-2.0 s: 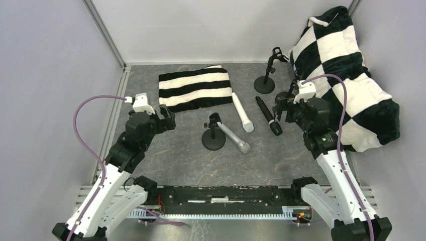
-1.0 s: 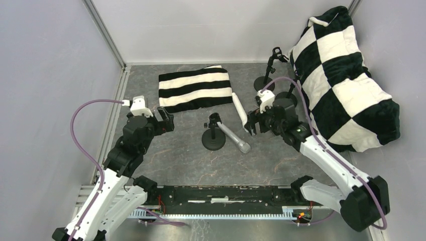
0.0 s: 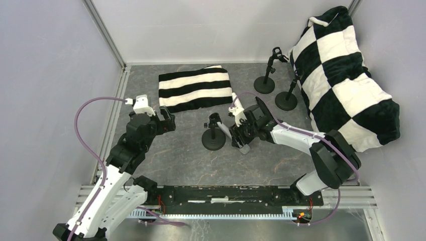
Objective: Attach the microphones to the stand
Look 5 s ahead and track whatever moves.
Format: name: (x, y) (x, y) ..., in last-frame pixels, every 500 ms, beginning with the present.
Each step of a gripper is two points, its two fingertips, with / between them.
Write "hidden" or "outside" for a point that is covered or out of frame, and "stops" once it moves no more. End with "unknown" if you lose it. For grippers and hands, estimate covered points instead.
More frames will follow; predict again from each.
silver microphone: (234, 138) (234, 138) (235, 135) (237, 118) (238, 102) (234, 96) (225, 103) (218, 107) (215, 103) (212, 101) (207, 97)
robot's left gripper: (154, 119)/(173, 115) (154, 119)/(173, 115) (154, 119)/(173, 116) (153, 119)/(172, 115) (159, 104)/(178, 103) (170, 85)/(188, 90) (184, 83)/(199, 91) (196, 95)/(208, 106) (201, 100)/(210, 109) (205, 104)/(209, 109) (203, 104)/(207, 108)
robot's right gripper: (232, 145)/(240, 138) (228, 143)/(236, 136) (230, 140)/(234, 135) (232, 132)/(237, 127) (242, 111)/(248, 105) (238, 106)/(244, 99) (231, 108)/(233, 100) (218, 105)/(217, 99) (213, 100)/(211, 95) (211, 99)/(209, 94) (213, 102)/(210, 91)

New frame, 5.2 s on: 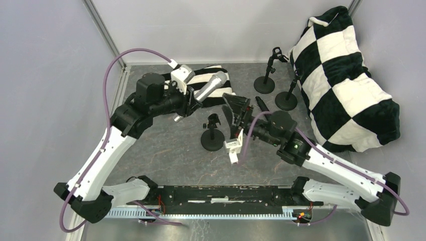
silver microphone: (202, 95) (191, 86) (191, 86) (199, 92) (203, 91) (204, 90) (222, 88) (251, 90) (276, 96) (283, 99) (289, 101)
robot's left gripper: (196, 100)/(202, 104) (181, 89)/(187, 92) (183, 91)/(189, 94) (193, 99)/(199, 102) (198, 99)/(203, 103) (198, 99)/(203, 104) (192, 95)/(207, 105) (192, 104)/(208, 111) (192, 109)/(207, 110) (206, 119)/(225, 119) (209, 123)/(228, 121)
robot's right gripper: (222, 107)/(222, 95) (230, 102)/(246, 87) (215, 97)/(228, 90) (208, 89)/(213, 90) (201, 83)/(206, 86) (197, 81)/(200, 83) (211, 77)/(214, 78) (253, 77)/(258, 77) (269, 87)/(276, 87) (274, 92)/(282, 92) (281, 94)/(289, 95)

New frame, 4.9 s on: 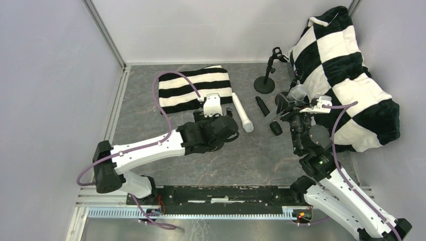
silver microphone: (289, 101) (289, 102) (288, 102) (287, 103) (285, 104) (283, 105) (282, 106) stops
black round-base microphone stand: (212, 134) (212, 133) (209, 132) (207, 130) (207, 130) (207, 130) (207, 130) (207, 130) (207, 130) (207, 130) (202, 128)
robot's left gripper: (209, 123)/(229, 121) (211, 120)/(224, 119) (207, 118)/(216, 118) (218, 121)/(225, 126) (214, 119)/(220, 125) (197, 117)/(214, 129) (188, 114)/(208, 113) (193, 121)/(210, 110) (202, 131)/(212, 116) (209, 125)/(212, 115) (205, 122)/(209, 113)
robot's right gripper: (280, 93)/(289, 94) (281, 94)/(289, 95) (281, 94)/(289, 95) (281, 95)/(290, 96) (279, 96)/(287, 97) (274, 97)/(282, 97) (273, 98)/(282, 99) stops

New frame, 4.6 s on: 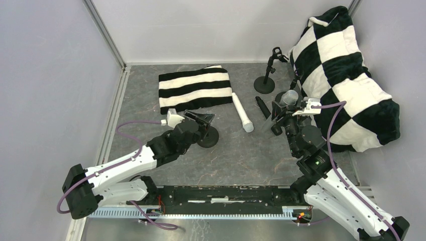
black round-base microphone stand: (207, 130) (200, 127) (197, 114) (199, 114) (198, 116) (195, 118) (195, 118) (196, 117) (200, 116) stops
robot's left gripper: (209, 124)/(212, 115) (200, 118)/(205, 109) (204, 110)/(214, 107) (195, 105)/(206, 105) (184, 109)/(198, 111) (183, 114)/(201, 118) (188, 109)/(201, 113) (190, 106)/(200, 109) (196, 106)/(204, 108) (204, 112)/(217, 112) (186, 109)/(204, 111)

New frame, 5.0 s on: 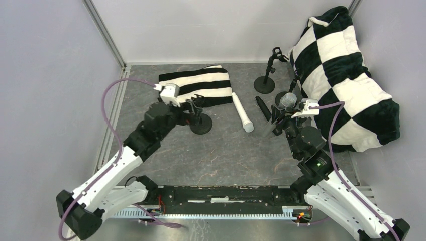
silver microphone: (280, 112) (282, 114) (281, 114) (280, 113) (279, 114) (278, 114) (278, 114) (277, 114) (276, 115) (274, 117) (272, 118)
black round-base microphone stand: (200, 116) (200, 116) (200, 116) (200, 116) (201, 116) (202, 116) (202, 116) (203, 116) (206, 118) (212, 124) (218, 130)
robot's left gripper: (184, 107)/(201, 109) (192, 98)/(205, 105) (192, 97)/(204, 102) (196, 97)/(203, 98) (195, 100)/(203, 101) (192, 103)/(206, 106) (191, 108)/(208, 112) (199, 110)/(208, 112) (209, 113)/(214, 114) (214, 123)/(226, 128) (213, 127)/(227, 136)
robot's right gripper: (273, 104)/(281, 104) (274, 106)/(282, 106) (274, 106)/(282, 106) (273, 106)/(281, 106) (271, 107)/(280, 106) (271, 107)/(279, 106) (270, 107)/(278, 107) (270, 108)/(278, 107) (271, 108)/(279, 108) (271, 107)/(279, 106) (262, 111)/(270, 107)

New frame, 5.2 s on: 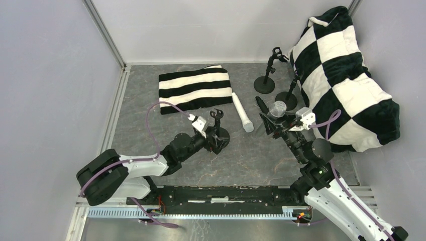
silver microphone: (270, 118) (267, 119) (265, 120) (265, 121) (264, 121) (263, 122) (262, 123) (253, 122) (246, 121) (237, 120) (232, 120)
robot's left gripper: (215, 128)/(228, 138) (210, 121)/(222, 132) (214, 113)/(225, 125) (219, 114)/(229, 125) (221, 114)/(229, 122) (221, 112)/(229, 121) (224, 113)/(227, 117) (226, 116)/(229, 120) stops
robot's right gripper: (260, 112)/(268, 107) (258, 111)/(265, 106) (255, 113)/(262, 107) (255, 113)/(262, 106) (254, 113)/(260, 106) (252, 114)/(259, 107) (251, 114)/(258, 107) (239, 114)/(245, 105) (232, 113)/(236, 103) (223, 115)/(226, 105) (219, 115)/(222, 105)

